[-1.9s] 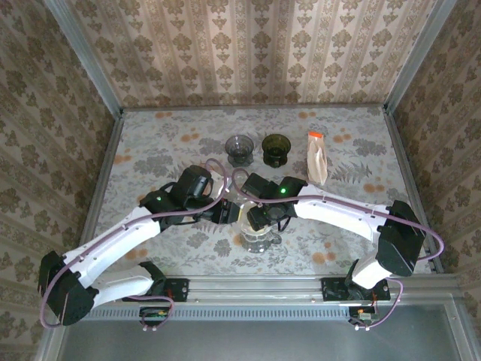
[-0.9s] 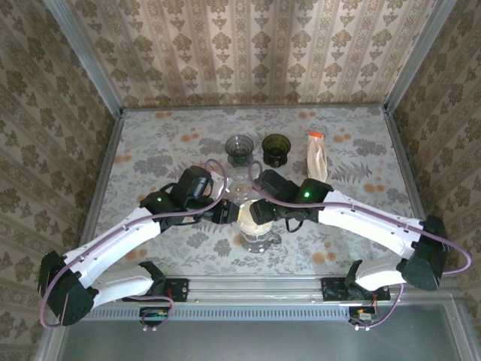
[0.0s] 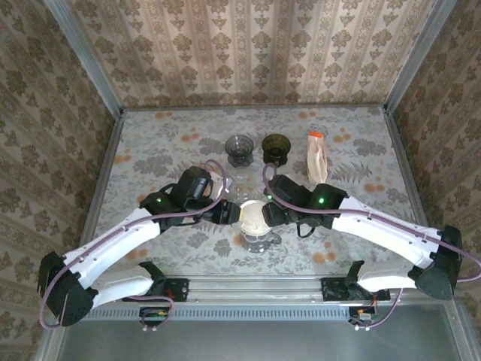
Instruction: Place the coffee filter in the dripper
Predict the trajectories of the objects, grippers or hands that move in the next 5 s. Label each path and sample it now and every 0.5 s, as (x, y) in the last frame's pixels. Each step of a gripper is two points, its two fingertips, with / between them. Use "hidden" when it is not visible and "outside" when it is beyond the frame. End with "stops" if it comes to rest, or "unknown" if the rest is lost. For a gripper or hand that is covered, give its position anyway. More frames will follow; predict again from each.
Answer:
orange glass carafe: (205, 180) (205, 180) (205, 180) (205, 180) (205, 180) (205, 180) (205, 178) (200, 177) (186, 183) (169, 197) (162, 206)
robot's left gripper: (234, 213)/(241, 215) (232, 209)/(242, 212) (222, 203)/(232, 205) (197, 207)/(210, 204) (201, 196)/(213, 191) (206, 189)/(217, 183) (210, 187)/(220, 182) (208, 184)/(212, 182) (197, 187)/(199, 185) (171, 209)/(172, 208) (167, 218)/(173, 210)
robot's right gripper: (269, 213)/(288, 207) (270, 210)/(289, 204) (279, 204)/(299, 199) (294, 214)/(315, 210) (296, 216)/(316, 214) (298, 216)/(318, 214) (301, 215)/(320, 214) (301, 217)/(320, 215) (300, 219)/(319, 218) stops

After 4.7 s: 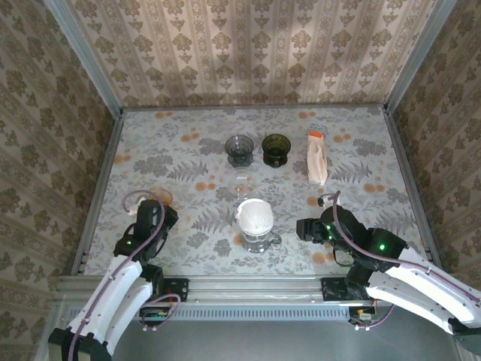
white opened paper filter: (256, 217) (256, 217) (256, 217) (256, 217) (255, 217) (254, 216) (251, 215) (245, 213) (235, 211) (229, 211) (229, 211)
clear glass carafe with dripper: (257, 232) (257, 232) (257, 232) (257, 232) (256, 232) (256, 231) (253, 230) (247, 228) (239, 226) (233, 226) (233, 226)
robot's left gripper: (169, 213)/(171, 211) (166, 220)/(173, 211) (164, 211)/(173, 198) (163, 192)/(174, 177) (168, 188)/(179, 174) (165, 183)/(176, 169) (163, 183)/(174, 168) (161, 183)/(173, 168) stops
robot's right gripper: (299, 223)/(318, 221) (299, 222)/(318, 221) (298, 225)/(316, 224) (282, 244)/(295, 239) (278, 243)/(288, 239) (273, 241)/(281, 237) (269, 241)/(277, 237) (262, 240)/(269, 237) (256, 234)/(264, 231) (252, 230)/(260, 227) (255, 239)/(266, 233)

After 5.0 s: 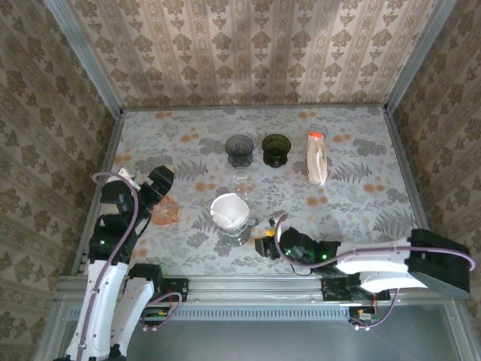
white opened paper filter: (229, 211) (229, 211) (228, 208) (218, 199) (207, 185) (194, 168) (189, 161) stops
clear glass carafe with dripper: (233, 226) (233, 226) (232, 223) (222, 214) (211, 201) (200, 185) (195, 178) stops
robot's left gripper: (158, 184)/(169, 170) (158, 186)/(170, 172) (158, 187)/(169, 172) (157, 187)/(169, 173) (152, 189)/(164, 175) (149, 190)/(161, 175) (149, 190)/(161, 176) (147, 193)/(161, 176) stops
robot's right gripper: (255, 239)/(266, 233) (252, 251)/(262, 244) (239, 245)/(249, 238) (231, 235)/(241, 230) (221, 221)/(230, 216) (208, 204)/(217, 200) (203, 194)/(214, 191) (198, 222)/(211, 215) (173, 223)/(187, 211) (169, 224)/(181, 213) (173, 222)/(176, 218)

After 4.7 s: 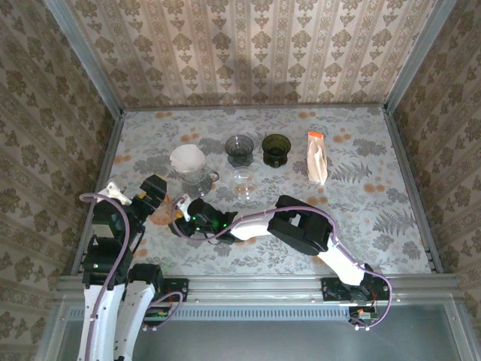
orange glass carafe: (163, 210) (162, 211) (198, 229) (222, 233) (241, 232) (250, 231) stops
robot's left gripper: (145, 194)/(160, 177) (145, 194)/(160, 177) (148, 192)/(162, 176) (155, 191)/(168, 177) (156, 191)/(169, 177) (156, 190)/(169, 176) (159, 189)/(172, 176) (160, 190)/(173, 176) (161, 190)/(174, 177) (161, 190)/(174, 177) (162, 184)/(176, 171)
robot's right gripper: (171, 223)/(179, 215) (175, 223)/(177, 220) (209, 245)/(211, 242) (252, 249)/(254, 246) (258, 251)/(268, 242) (267, 224)/(284, 217) (250, 164)/(263, 162) (249, 160)/(259, 158) (245, 160)/(256, 157) (245, 160)/(251, 159) (249, 154)/(251, 153)

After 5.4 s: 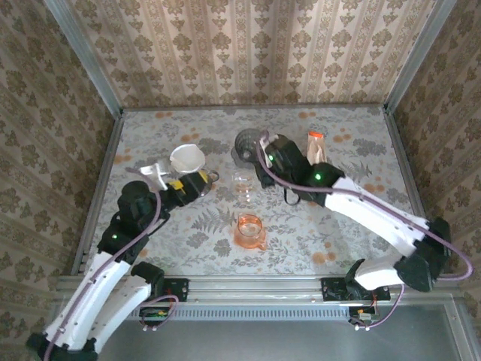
smoky grey dripper: (249, 147) (257, 203) (251, 219) stops
robot's right gripper: (259, 166)/(262, 165) (271, 219)/(274, 217) (265, 230)/(268, 228) (262, 233)/(265, 230) (257, 236)/(266, 229) (257, 231)/(276, 217) (289, 180)/(307, 177) (308, 157)/(318, 158) (317, 148)/(323, 148) (317, 142)/(323, 142) (318, 141)/(324, 141)

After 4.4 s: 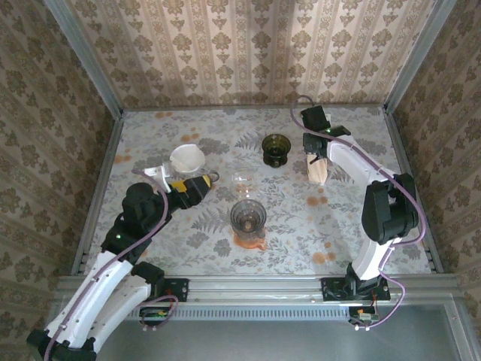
flat folded paper filter: (318, 162) (318, 162) (318, 162) (316, 162) (316, 162) (317, 162) (317, 162) (317, 163) (318, 168) (318, 173) (300, 201)
robot's right gripper: (317, 144)/(323, 144) (318, 141)/(324, 141) (318, 141)/(323, 141) (315, 137)/(319, 137) (317, 141)/(321, 141) (317, 141)/(322, 141) (317, 144)/(321, 143) (319, 143)/(319, 143) (326, 134)/(326, 134) (333, 138)/(333, 138) (298, 191)/(298, 190)

